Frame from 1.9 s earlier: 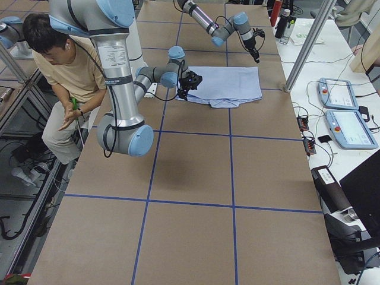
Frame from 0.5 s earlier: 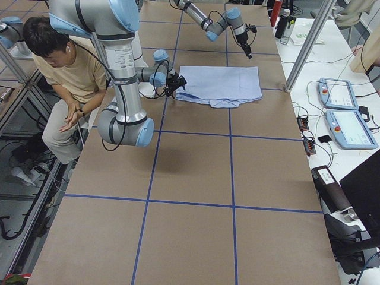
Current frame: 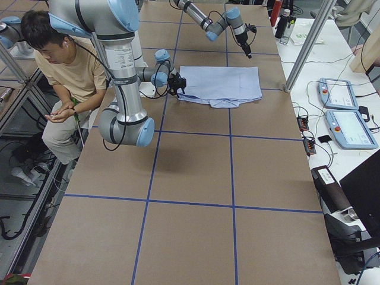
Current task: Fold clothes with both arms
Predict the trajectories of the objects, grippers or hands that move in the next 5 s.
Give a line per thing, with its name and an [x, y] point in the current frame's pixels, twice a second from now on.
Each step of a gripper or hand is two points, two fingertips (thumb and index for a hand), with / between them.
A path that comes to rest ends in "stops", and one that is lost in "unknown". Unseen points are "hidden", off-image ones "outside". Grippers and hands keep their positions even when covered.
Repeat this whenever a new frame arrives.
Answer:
hand on the left: [52, 113]/[45, 116] [54, 120]/[47, 125] [46, 104]/[40, 108] [38, 85]/[32, 87] [33, 74]/[28, 76] outside outside outside outside outside outside
hand on the right: [54, 118]/[46, 119] [59, 122]/[50, 126] [60, 122]/[53, 126] [60, 121]/[56, 125] stops
robot's left gripper: [248, 56]/[250, 59] [247, 56]/[250, 58] [230, 55]/[233, 56] [202, 56]/[205, 56] [181, 64]/[185, 64] [177, 67]/[181, 67] [176, 68]/[180, 68] [177, 69]/[179, 69] [178, 68]/[178, 68] [180, 55]/[180, 55] [208, 48]/[208, 48]
robot's right gripper: [185, 93]/[178, 98] [182, 95]/[181, 95] [181, 93]/[180, 93] [178, 92]/[177, 92] [177, 93]/[177, 93] [177, 92]/[177, 93] [177, 92]/[177, 92] [177, 92]/[177, 92] [177, 92]/[176, 92] [178, 84]/[178, 84] [200, 77]/[200, 77]

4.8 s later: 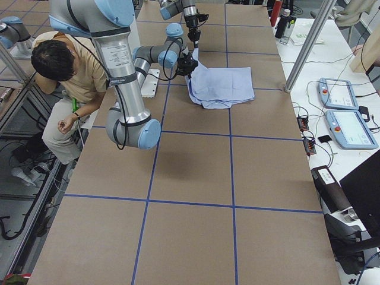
light blue shirt: [218, 85] [225, 86] [229, 86] [233, 87] [236, 86] stops
robot's left gripper: [196, 49]/[196, 49] [220, 47]/[220, 47] [235, 52]/[235, 52] [244, 59]/[244, 59] [252, 64]/[252, 64] [257, 60]/[260, 60] [254, 54]/[258, 55] [248, 42]/[249, 44] [241, 26]/[240, 29] [237, 10]/[234, 13] outside/[232, 1]
robot's right gripper: [190, 78]/[190, 79] [214, 77]/[214, 77] [234, 78]/[234, 78] [244, 85]/[244, 85] [249, 93]/[248, 93] [264, 87]/[256, 94] [266, 86]/[257, 96] [264, 101]/[258, 112] [264, 129]/[261, 142] [259, 161]/[259, 178] [240, 191]/[243, 212]

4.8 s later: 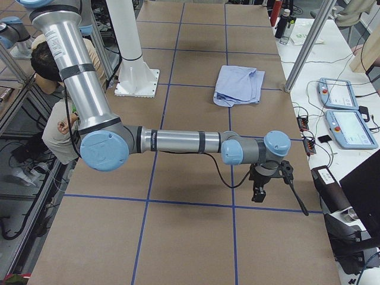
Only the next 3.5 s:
robot's left gripper: [236, 0]/[233, 4] outside outside outside outside outside/[217, 1] outside outside
robot's right gripper: [251, 180]/[254, 199] [224, 196]/[226, 217] [210, 195]/[212, 217] [213, 190]/[215, 212] [217, 184]/[218, 205] [213, 181]/[214, 201] stops

